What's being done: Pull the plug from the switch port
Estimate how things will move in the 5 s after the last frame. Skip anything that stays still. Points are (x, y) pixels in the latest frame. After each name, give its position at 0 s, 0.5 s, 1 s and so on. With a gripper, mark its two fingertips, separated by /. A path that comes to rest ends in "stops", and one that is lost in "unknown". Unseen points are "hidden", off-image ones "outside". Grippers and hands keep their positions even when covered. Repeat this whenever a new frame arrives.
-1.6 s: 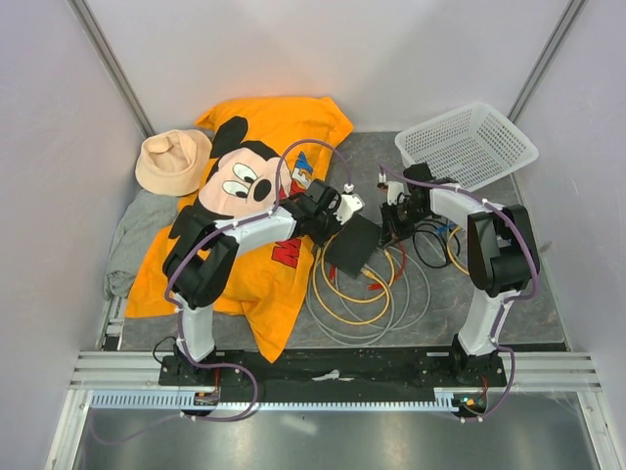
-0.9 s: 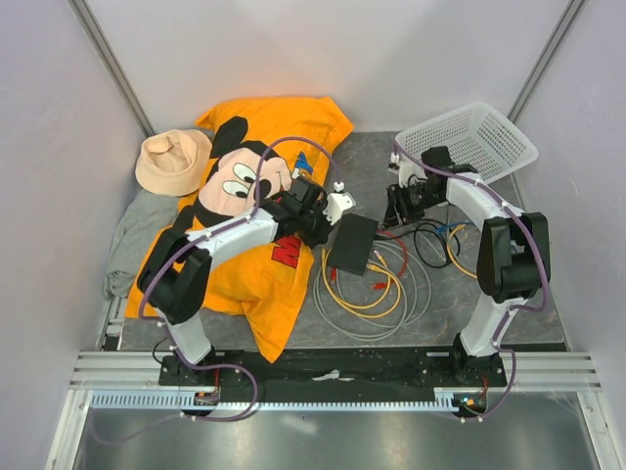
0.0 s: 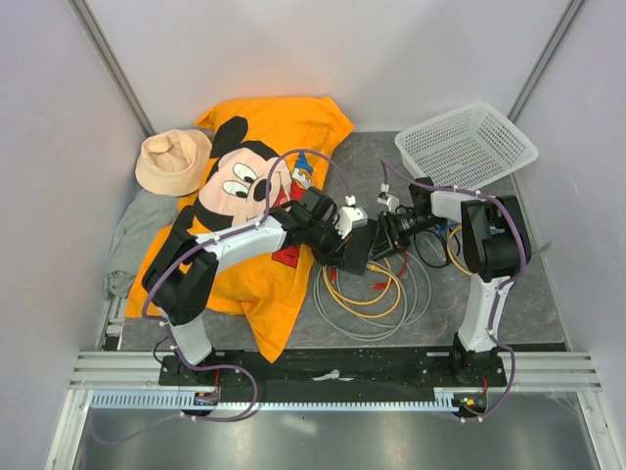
robot's left gripper: (344, 266)/(344, 266) (343, 277)/(343, 277) (349, 275)/(349, 275) (343, 272)/(343, 272) (350, 262)/(350, 262) (353, 240)/(353, 240) stops

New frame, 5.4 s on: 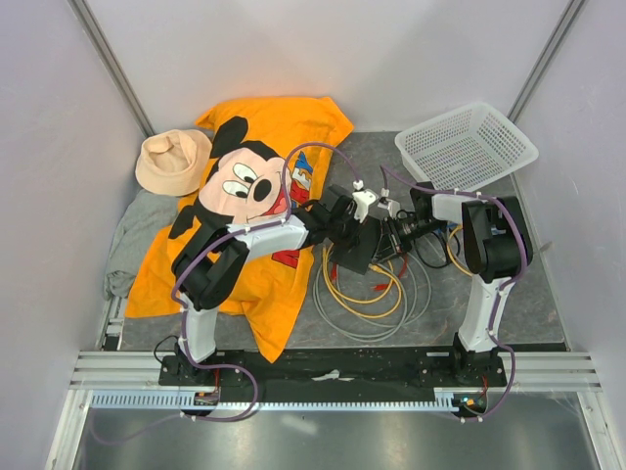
grey ethernet cable: (374, 293) (374, 295) (375, 298) (376, 289) (385, 287) (383, 284) (382, 284) stops
robot's left gripper: (357, 243)/(357, 243) (359, 245)/(359, 245) (360, 246)/(360, 246) (360, 247)/(360, 247) (360, 248)/(360, 248) (360, 249)/(360, 249) (360, 249)/(360, 249) (343, 266)/(343, 266) (337, 271)/(337, 271) (330, 251)/(330, 251) (340, 247)/(340, 247)
robot's right gripper: (375, 263)/(376, 263) (377, 264)/(378, 264) (388, 269)/(388, 269) (399, 239)/(399, 239) (457, 224)/(457, 224) (513, 219)/(514, 219) (469, 220)/(484, 213) (381, 251)/(387, 246) (378, 260)/(385, 259) (374, 264)/(382, 263) (373, 265)/(379, 264)

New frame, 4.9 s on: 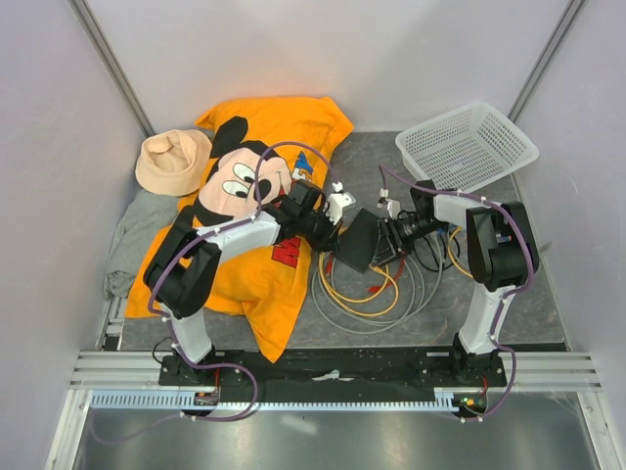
yellow ethernet cable: (359, 289) (359, 289) (359, 289) (359, 289) (359, 289) (359, 289) (360, 291) (360, 283) (379, 272) (441, 239) (471, 254)
robot's left gripper: (338, 249)/(338, 249) (341, 249)/(341, 249) (343, 249)/(343, 249) (344, 249)/(344, 249) (344, 249)/(344, 249) (345, 249)/(345, 249) (345, 249)/(345, 249) (346, 249)/(346, 249) (345, 246)/(345, 246) (347, 237)/(347, 237) (347, 234)/(347, 234)
robot's right gripper: (373, 264)/(379, 263) (372, 266)/(377, 266) (373, 267)/(376, 267) (372, 267)/(376, 267) (372, 268)/(374, 268) (373, 267)/(374, 267) (376, 271)/(378, 271) (378, 260)/(379, 260) (398, 238)/(398, 238) (480, 180)/(480, 179) (502, 226)/(507, 227)

